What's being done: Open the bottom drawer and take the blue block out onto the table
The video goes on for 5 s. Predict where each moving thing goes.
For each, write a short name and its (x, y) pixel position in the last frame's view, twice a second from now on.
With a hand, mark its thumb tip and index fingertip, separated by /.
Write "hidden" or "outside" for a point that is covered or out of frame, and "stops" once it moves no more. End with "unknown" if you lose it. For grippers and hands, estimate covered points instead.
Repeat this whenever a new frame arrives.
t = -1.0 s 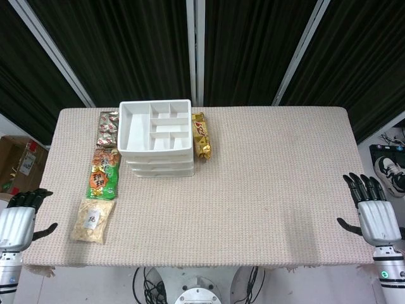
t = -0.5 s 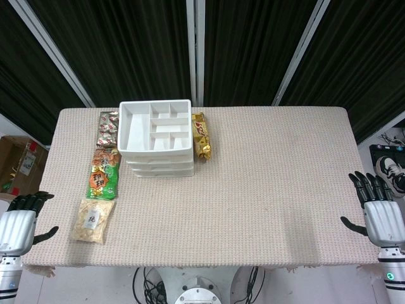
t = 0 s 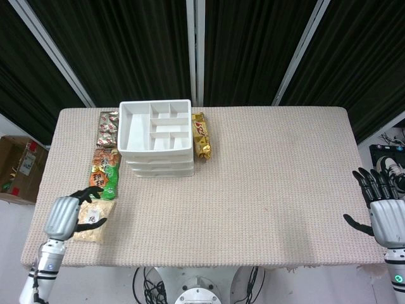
blue block: hidden hidden hidden hidden hidden hidden hidden hidden hidden (165, 163) (170, 177)
clear plastic drawer: (163, 158) (163, 158) (163, 158) (163, 158) (165, 156) (166, 158) (163, 161) (163, 161) (163, 162) (164, 165) (166, 179)
teal tile keychain: hidden hidden hidden hidden hidden hidden (186, 164) (186, 164) (186, 165) (187, 167) (190, 183)
small green tube: hidden hidden hidden hidden hidden hidden (138, 165) (138, 165) (138, 166) (139, 168) (140, 181)
left robot hand: (106, 219)/(103, 189) (158, 206)/(160, 190) (171, 192)/(167, 175) (170, 182)/(165, 167) (175, 177)/(172, 166) (172, 179)/(174, 169) (170, 187)/(172, 177) (167, 195)/(166, 176) (166, 195)/(169, 175) (168, 194)/(173, 178) (170, 210)/(176, 194)

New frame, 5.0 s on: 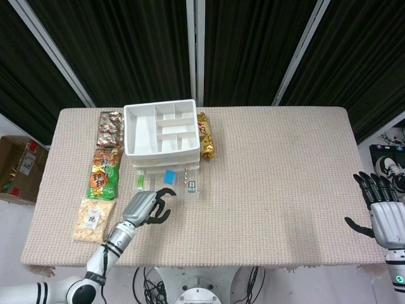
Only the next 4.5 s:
blue block: (170, 177) (172, 179) (173, 186) (173, 187) (173, 187) (175, 186) (176, 182) (189, 212) (191, 226) (190, 228)
teal tile keychain: (190, 183) (194, 184) (190, 192) stops
left robot hand: (170, 210)/(176, 194) (173, 220)/(180, 194) (162, 214)/(172, 189) (162, 197)/(174, 178) (168, 197)/(185, 176) (168, 193)/(184, 177) (170, 189)/(183, 172) (188, 217)/(200, 209) (188, 229)/(206, 217) (119, 198)/(124, 169)
right robot hand: (346, 219)/(354, 175) (347, 219)/(355, 175) (349, 218)/(357, 175) (349, 219)/(358, 176) (351, 220)/(361, 177) (352, 220)/(362, 178) (352, 221)/(362, 179) (352, 223)/(362, 180) (351, 224)/(361, 181) (350, 221)/(359, 179)

